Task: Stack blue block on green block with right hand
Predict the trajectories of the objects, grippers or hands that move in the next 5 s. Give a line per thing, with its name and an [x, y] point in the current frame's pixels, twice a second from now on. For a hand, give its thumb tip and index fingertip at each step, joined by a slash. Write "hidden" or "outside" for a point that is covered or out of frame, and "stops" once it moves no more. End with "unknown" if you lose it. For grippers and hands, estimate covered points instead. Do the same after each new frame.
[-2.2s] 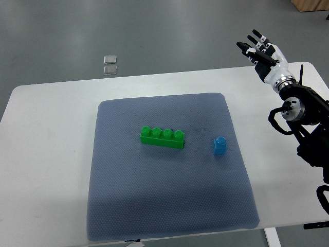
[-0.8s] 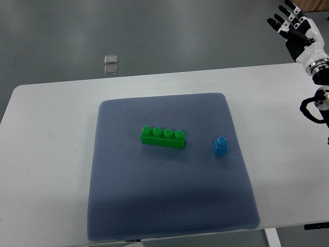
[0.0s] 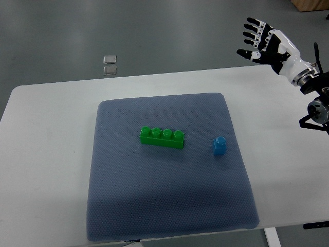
right robot hand: [237, 51]/[247, 19] [227, 89]/[214, 49] [231, 119]/[200, 88] [230, 138]/[193, 116] [232, 145]/[194, 126] [232, 150]/[195, 127] [231, 151]/[194, 129] [236, 152]/[203, 128] [236, 150]/[207, 123] [232, 149]/[208, 123] [230, 150]/[209, 128]

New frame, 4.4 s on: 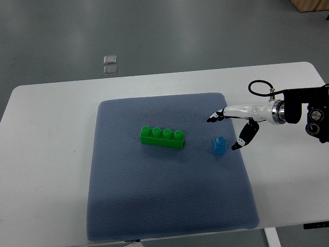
right robot hand: [232, 149]/[207, 121] [230, 150]/[209, 127] [229, 152]/[210, 132] [226, 153]/[208, 136] [225, 152]/[210, 138] [225, 152]/[210, 140] [225, 151]/[211, 141] [225, 152]/[210, 141] [228, 150]/[213, 138] stops

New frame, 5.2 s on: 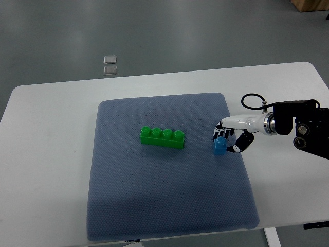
small blue block: [220, 146] [220, 147] [220, 147] [220, 147] [220, 147] [219, 146] [218, 141] [217, 135] [183, 113] [162, 116] [157, 126]
right robot hand: [227, 149]/[214, 140] [227, 149]/[215, 140] [227, 152]/[213, 141] [227, 154]/[212, 142] [227, 153]/[212, 142] [225, 151]/[210, 141] [223, 145]/[209, 137] [222, 138]/[210, 132] [189, 115]/[175, 110] [168, 118]/[153, 114] [163, 127]/[149, 124]

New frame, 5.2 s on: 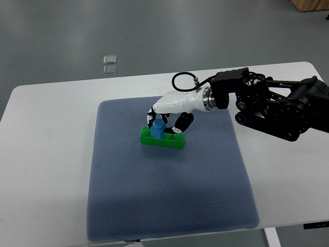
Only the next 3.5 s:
small blue block: [158, 129] [164, 130] [167, 131] [165, 135] [165, 134] stops
right robot hand: [164, 130]/[150, 128] [171, 130]/[156, 128] [173, 131]/[159, 129] [171, 136]/[157, 133] [173, 135]/[156, 131] [184, 119]/[172, 112] [200, 95]/[198, 83] [217, 71]/[224, 55]

